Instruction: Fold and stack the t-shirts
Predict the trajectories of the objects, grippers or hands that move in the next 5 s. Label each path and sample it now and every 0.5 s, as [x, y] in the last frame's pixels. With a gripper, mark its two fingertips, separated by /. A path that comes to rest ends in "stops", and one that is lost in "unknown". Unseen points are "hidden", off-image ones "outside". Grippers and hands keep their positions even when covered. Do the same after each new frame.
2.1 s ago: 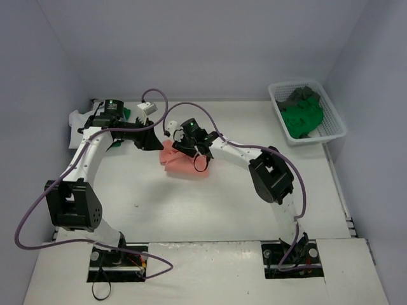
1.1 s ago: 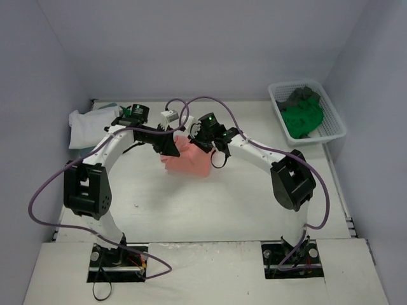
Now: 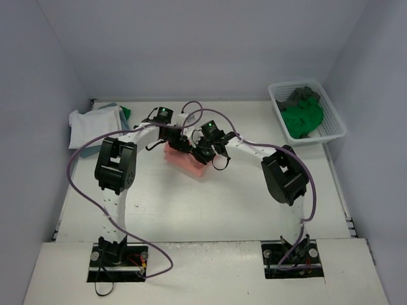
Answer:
pink t-shirt: [188, 159] [188, 158] [188, 158] [188, 159] [193, 164] [199, 171] [201, 174] [201, 174] [201, 172] [206, 161] [208, 158]
robot's left gripper: [190, 153]/[191, 153] [188, 147]/[189, 148] [186, 149]/[187, 149] [180, 148]/[181, 149] [181, 159]/[182, 159] [194, 180]/[194, 180] [188, 169]/[189, 170] [180, 173]/[182, 175] [174, 175]/[177, 175] [174, 181]/[178, 180] [185, 170]/[188, 166]
robot's right gripper: [198, 161]/[200, 158] [198, 152]/[199, 151] [190, 155]/[190, 155] [185, 166]/[185, 166] [194, 171]/[194, 171] [213, 169]/[213, 169] [209, 169]/[209, 169] [198, 180]/[198, 180] [191, 181]/[191, 181] [196, 167]/[196, 167] [198, 165]/[198, 165]

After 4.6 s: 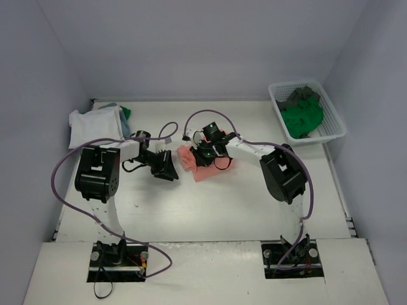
pink t-shirt: [207, 158] [209, 158] [214, 161] [219, 163] [223, 165] [223, 166] [210, 163] [208, 163] [207, 163] [203, 164] [201, 165]
robot's left gripper: [175, 181]/[178, 180] [185, 168]/[189, 164] [180, 162]/[187, 158] [196, 158]/[202, 155] [208, 159]/[208, 159] [205, 160]/[205, 160] [191, 159]/[191, 159] [189, 160]/[189, 160] stops
robot's right gripper: [198, 165]/[198, 165] [198, 165]/[198, 165] [197, 165]/[197, 165] [198, 165]/[198, 165] [200, 166]/[203, 162] [218, 140]/[228, 132] [244, 154]/[258, 148] [227, 163]/[231, 162] [227, 162]/[229, 163] [211, 161]/[217, 159] [209, 162]/[209, 162]

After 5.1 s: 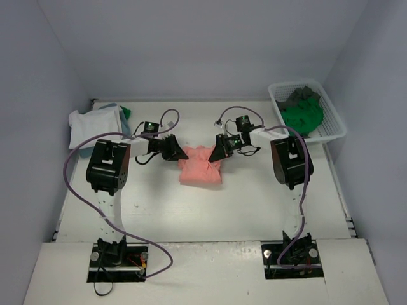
pink t-shirt: [200, 165] [191, 139] [170, 131] [149, 132] [127, 132] [116, 116] [106, 111] [98, 121] [92, 130] [94, 125] [95, 123]
robot's left gripper: [187, 160]/[187, 160] [176, 131]/[176, 131] [155, 120]/[155, 120] [133, 122]/[133, 122] [113, 122]/[113, 122] [104, 104]/[104, 104] [84, 101]/[84, 101] [82, 119]/[82, 119] [67, 131]/[67, 131] [69, 115]/[71, 114] [74, 106]/[82, 103]
robot's right gripper: [209, 163]/[209, 163] [202, 137]/[203, 136] [181, 131]/[181, 130] [163, 133]/[164, 132] [166, 145]/[174, 140] [167, 146]/[175, 141] [168, 147]/[176, 142] [170, 153]/[178, 148] [170, 150]/[178, 144] [171, 152]/[179, 147] [172, 153]/[179, 148]

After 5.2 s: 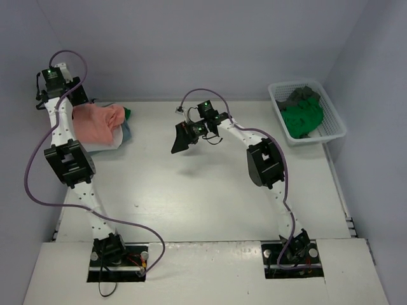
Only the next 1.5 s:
robot's left gripper: [72, 105]/[83, 101] [83, 94]/[97, 91] [134, 120]/[144, 121] [136, 141]/[146, 144]
robot's right gripper: [172, 152]/[178, 147] [188, 134]/[197, 127] [236, 131]/[251, 124] [280, 142]/[300, 138]

